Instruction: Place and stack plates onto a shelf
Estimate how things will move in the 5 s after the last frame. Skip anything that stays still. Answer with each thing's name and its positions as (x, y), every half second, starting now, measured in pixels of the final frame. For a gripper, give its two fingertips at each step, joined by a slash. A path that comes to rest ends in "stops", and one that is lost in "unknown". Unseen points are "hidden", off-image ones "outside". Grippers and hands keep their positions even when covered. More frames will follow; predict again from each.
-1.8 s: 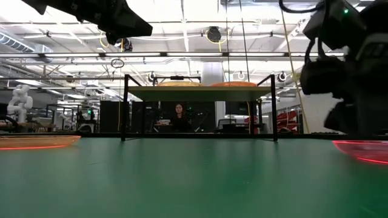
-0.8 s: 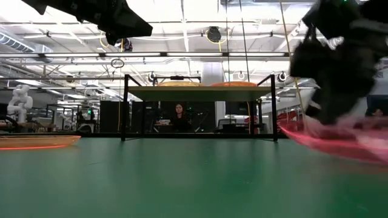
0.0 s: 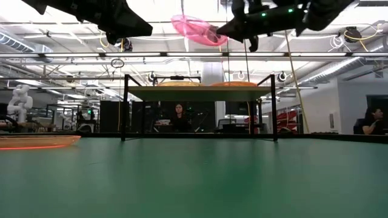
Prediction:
translucent pink plate: (199, 30) (179, 61) (179, 83) stops
translucent orange plate: (33, 142) (33, 142) (33, 142) (33, 142) (33, 142) (33, 142) (33, 142) (36, 140) (42, 137) (70, 118) (133, 69)
robot's left gripper: (152, 33)/(152, 29) (150, 37)/(151, 34) (150, 39)/(150, 36) (143, 51)/(144, 47) (121, 75)/(121, 73) (91, 90)/(91, 87) (59, 132)/(57, 133) (51, 138)/(49, 139) (46, 148)/(44, 150) (69, 118)/(69, 118) (137, 42)/(137, 42)
robot's right gripper: (218, 30)/(218, 30) (200, 54)/(200, 54) (196, 60)/(199, 62) outside outside outside outside/(220, 1) outside/(221, 3) (222, 3)/(222, 8) (225, 6)/(225, 12) (228, 1)/(227, 7)

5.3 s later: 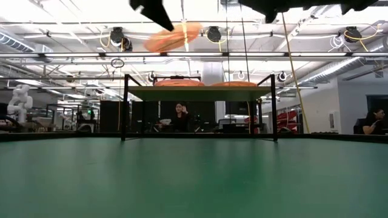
translucent orange plate: (173, 37) (177, 50) (181, 62) (184, 69) (184, 68) (185, 68) (185, 70) (180, 80) stops
robot's left gripper: (172, 31)/(172, 31) (180, 53)/(180, 53) (184, 62)/(184, 62) (186, 62)/(186, 62) (188, 61)/(188, 61) (189, 59)/(189, 59) (187, 61)/(188, 62) (181, 61)/(182, 62) (160, 13)/(160, 12) (125, 8)/(125, 5) (97, 11)/(95, 7)
robot's right gripper: outside/(238, 0) (249, 7)/(247, 14) (256, 5)/(253, 12) outside/(259, 5) outside/(259, 6) outside/(259, 6) outside/(260, 6) (262, 0)/(259, 9) outside/(281, 7) (295, 7)/(290, 14) (300, 28)/(297, 34)

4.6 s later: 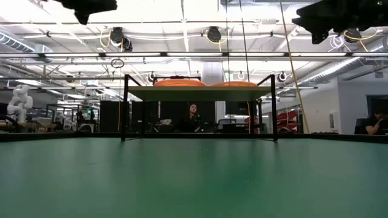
robot's left gripper: (118, 7)/(117, 4) (94, 14)/(92, 10) (91, 35)/(89, 32) (94, 52)/(92, 49) stops
robot's right gripper: (297, 11)/(292, 18) (300, 38)/(297, 44) (300, 56)/(297, 61) stops

